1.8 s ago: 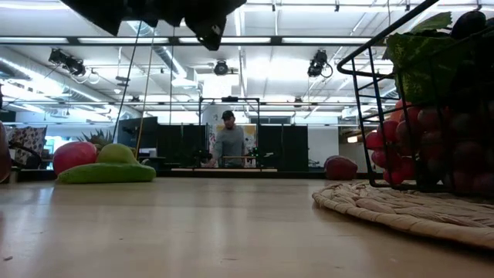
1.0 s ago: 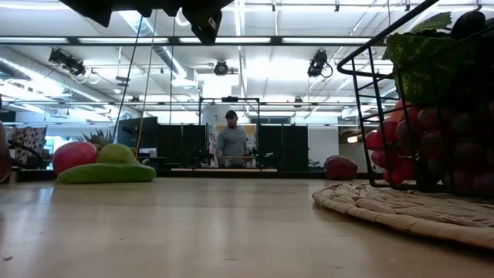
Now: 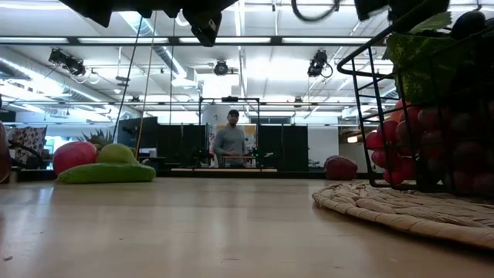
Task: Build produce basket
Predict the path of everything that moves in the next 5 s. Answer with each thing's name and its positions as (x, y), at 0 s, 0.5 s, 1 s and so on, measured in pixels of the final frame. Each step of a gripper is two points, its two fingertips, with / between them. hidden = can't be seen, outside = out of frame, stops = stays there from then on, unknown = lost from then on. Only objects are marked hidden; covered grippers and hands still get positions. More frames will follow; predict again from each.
robot's left gripper: outside outside outside outside (254, 3)/outside (224, 56)/(226, 46) (170, 39)/(170, 30) (101, 34)/(101, 31) (43, 110)/(43, 110) (0, 66)/(2, 64) outside
robot's right gripper: (406, 74)/(405, 72) (456, 100)/(455, 100) outside outside outside (386, 60)/(386, 61) (329, 57)/(329, 57) (323, 25)/(323, 25) (318, 11)/(318, 11) (322, 29)/(322, 29) (329, 39)/(329, 39)

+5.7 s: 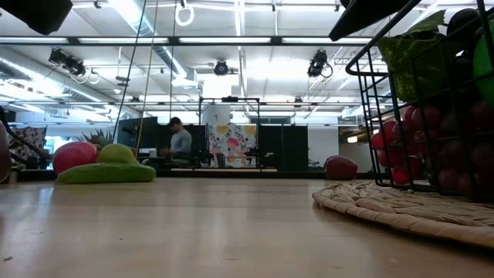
dark red round fruit: (0, 151) (0, 151) (4, 154) (23, 158) (126, 80) hidden hidden hidden hidden (421, 4) (442, 8)
robot's left gripper: outside outside outside outside/(17, 149) (112, 86)/(132, 62) outside outside outside outside (385, 3)/outside (382, 8)/outside
robot's right gripper: (333, 38)/(332, 39) (334, 38)/(333, 38) (334, 38)/(333, 38) (351, 3)/(350, 4) outside (398, 30)/(398, 30) (411, 53)/(411, 53) (415, 48)/(415, 49) (414, 48)/(414, 48) (413, 47)/(413, 47) (411, 44)/(411, 44)

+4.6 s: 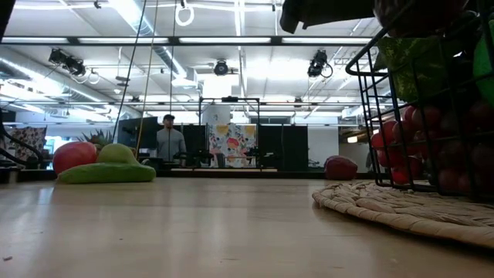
dark red round fruit: (421, 4) (447, 10) (455, 15) stops
green cucumber: (107, 173) (107, 173) (107, 173) (107, 173) (111, 173) (116, 173) (121, 174) stops
robot's left gripper: (383, 7)/outside (382, 8)/outside (376, 12)/outside (269, 88)/(309, 64) (141, 94)/(163, 108) (103, 128)/(116, 152) (92, 164)/(108, 182) (121, 159)/(143, 163) (125, 158)/(147, 163) (118, 181)/(136, 185) (120, 183)/(140, 187)
robot's right gripper: (412, 46)/(412, 46) (411, 44)/(411, 44) (411, 44)/(411, 44) (407, 37)/(407, 38) (407, 39)/(407, 39) (408, 39)/(407, 39) (409, 40)/(409, 40) (415, 45)/(415, 45) (422, 56)/(422, 56) stops

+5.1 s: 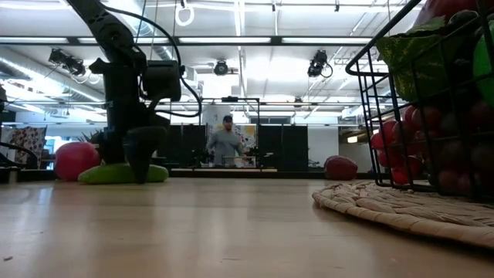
green cucumber: (123, 174) (124, 174) (177, 115) (229, 57) (270, 20) (293, 17) (298, 6) (291, 0) (291, 0) (248, 92) (165, 169)
robot's left gripper: (119, 183)/(141, 187) (125, 184)/(142, 187) (157, 174)/(163, 173) (239, 85)/(246, 75) (277, 18)/(283, 2) outside outside outside outside outside outside
robot's right gripper: (423, 55)/(422, 55) (419, 52)/(418, 53) (418, 52)/(417, 52) (405, 24)/(404, 24) outside (355, 5)/(355, 5) (335, 14)/(335, 14) outside outside outside outside

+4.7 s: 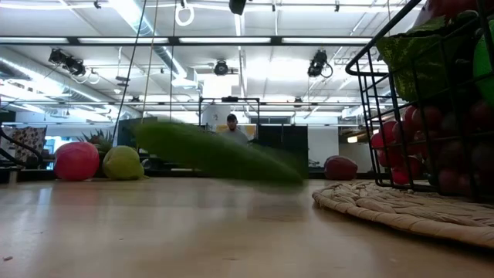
green cucumber: (219, 153) (128, 181) (110, 186) (110, 186) (123, 177) (220, 98) (302, 5) (328, 0) hidden (349, 0) (397, 0)
robot's left gripper: outside (278, 6)/outside (150, 97)/(153, 70) (99, 164)/(102, 145) (95, 201)/(92, 202) (221, 100)/(225, 93) outside outside outside outside outside

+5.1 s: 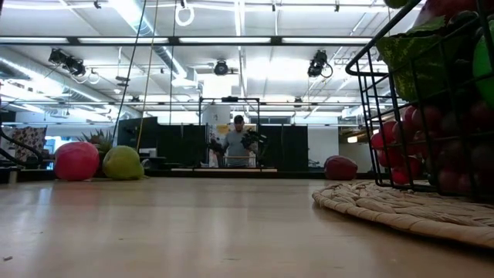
robot's left gripper: outside (266, 12)/(273, 6) (254, 24)/(260, 20) (249, 26)/(255, 21) (229, 38)/(236, 33) (163, 55)/(168, 58) (123, 89)/(126, 96) (153, 132)/(158, 137) (146, 128)/(152, 134) (144, 125)/(148, 131) (134, 135)/(142, 139)

